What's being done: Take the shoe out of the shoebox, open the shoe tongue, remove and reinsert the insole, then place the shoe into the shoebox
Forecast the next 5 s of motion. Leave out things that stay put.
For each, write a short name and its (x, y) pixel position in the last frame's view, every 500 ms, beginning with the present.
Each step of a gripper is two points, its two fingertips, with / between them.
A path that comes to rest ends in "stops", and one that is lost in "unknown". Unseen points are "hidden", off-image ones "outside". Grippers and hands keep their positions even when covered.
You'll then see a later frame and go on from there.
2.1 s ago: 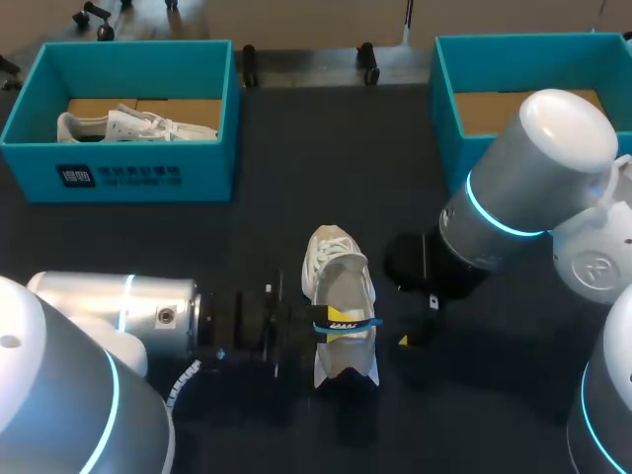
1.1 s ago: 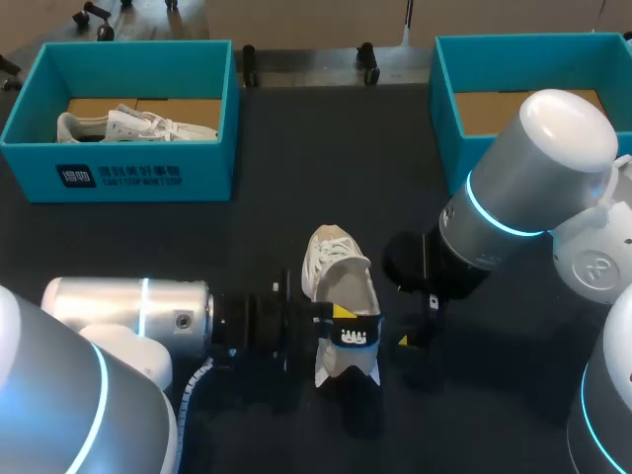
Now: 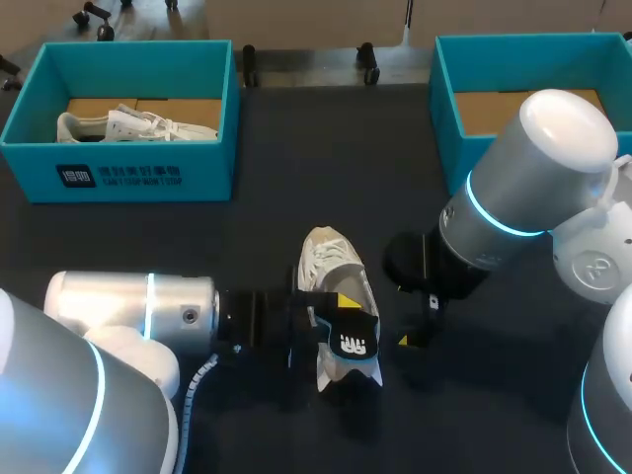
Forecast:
black and blue insole: (348, 329) (346, 324) (345, 318) (348, 307) (347, 304) stops
robot's left gripper: (359, 309)/(358, 327) (360, 321)/(359, 325) (357, 315)/(357, 319) (367, 302)/(367, 319) (361, 315)/(361, 319) (358, 318)/(358, 321) (364, 315)/(364, 319) (358, 307)/(358, 321) (350, 321)/(350, 324) (355, 316)/(354, 320) (357, 317)/(355, 332)

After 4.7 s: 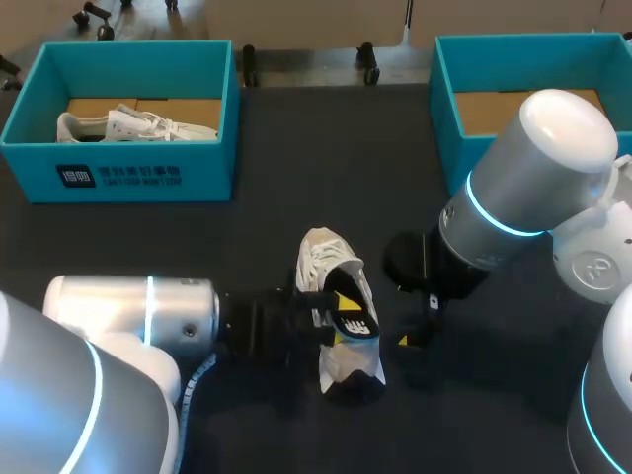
robot's left gripper: (358, 310)/(356, 328) (352, 324)/(351, 328) (351, 317)/(351, 320) (355, 313)/(352, 331) (347, 330)/(346, 332) (350, 315)/(349, 329) (337, 300)/(332, 327) (312, 294)/(304, 321) (265, 283)/(256, 300) (220, 266)/(205, 281) (201, 255)/(200, 256)
robot's right gripper: (406, 343)/(405, 294) (406, 343)/(405, 294) (406, 343)/(405, 294) (406, 343)/(405, 294) (406, 343)/(405, 294) (406, 343)/(405, 294) (406, 343)/(405, 294) (406, 343)/(405, 294) (434, 338)/(430, 290) (503, 313)/(494, 267) (522, 310)/(512, 263)

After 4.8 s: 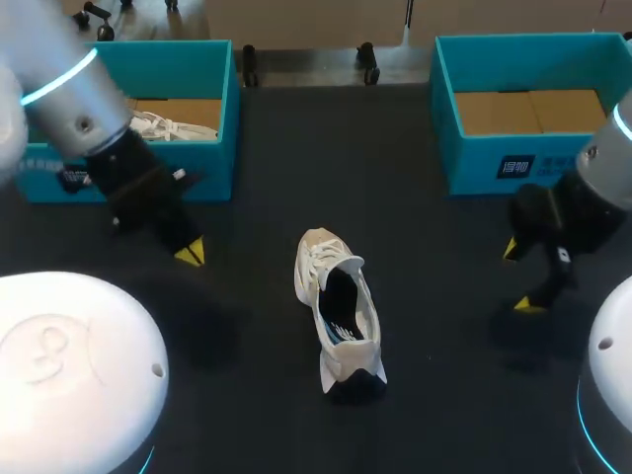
robot's left gripper: (200, 260)/(198, 260) (202, 255)/(200, 256) (236, 261)/(235, 261) (268, 282)/(267, 282) (292, 295)/(290, 295) (312, 302)/(311, 302) (332, 314)/(331, 314) (332, 329)/(331, 328) (331, 337)/(330, 337) (334, 350)/(333, 350) (351, 352)/(350, 352)

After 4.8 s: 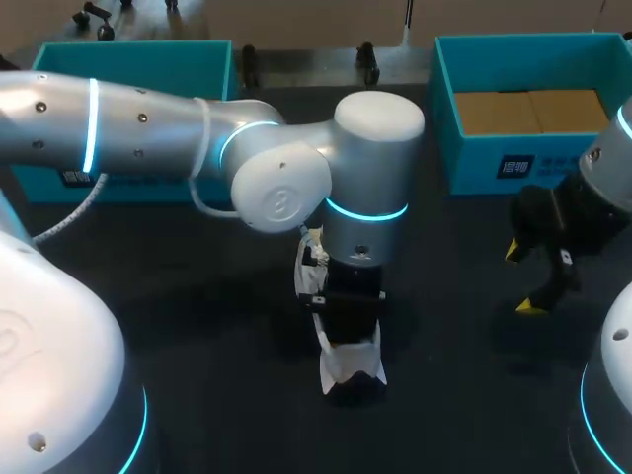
robot's left gripper: (341, 352)/(340, 352) (342, 358)/(341, 358) (353, 354)/(352, 354) (347, 347)/(346, 347) (351, 334)/(350, 334) (339, 313)/(338, 313) (347, 320)/(345, 320) (356, 317)/(331, 324) (365, 314)/(314, 329) (365, 303)/(313, 320) (364, 301)/(311, 318)

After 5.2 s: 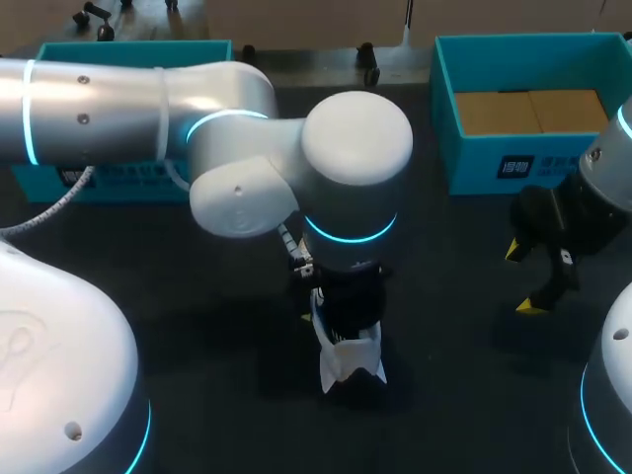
robot's left gripper: (363, 297)/(310, 313) (367, 302)/(313, 317) (357, 313)/(331, 321) (358, 320)/(327, 328) (362, 308)/(315, 322) (366, 305)/(314, 320) (362, 286)/(311, 304) (354, 248)/(308, 268) (322, 262)/(313, 265) (338, 294)/(321, 299) (344, 300)/(322, 307)

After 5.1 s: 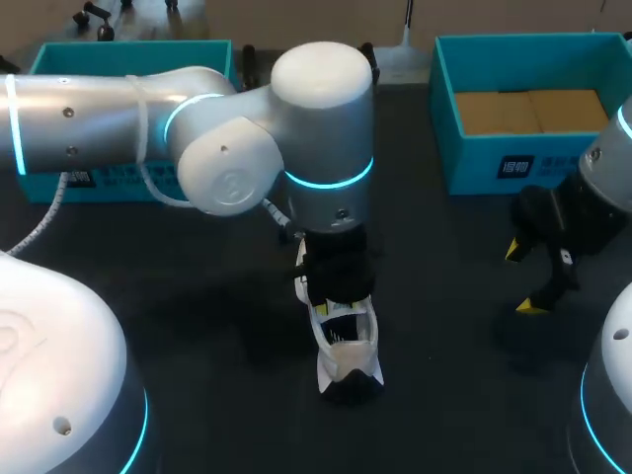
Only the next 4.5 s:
white sneaker: (339, 313) (339, 313) (339, 313) (339, 313) (339, 313) (339, 313) (339, 313) (339, 313) (338, 307) (337, 300)
robot's left gripper: (348, 303)/(326, 310) (347, 276)/(308, 297) (335, 261)/(293, 298) (336, 295)/(316, 342) (335, 300)/(346, 351) (343, 331)/(352, 383) (344, 344)/(351, 397) (346, 354)/(354, 406) (350, 368)/(354, 395) (348, 372)/(350, 382)

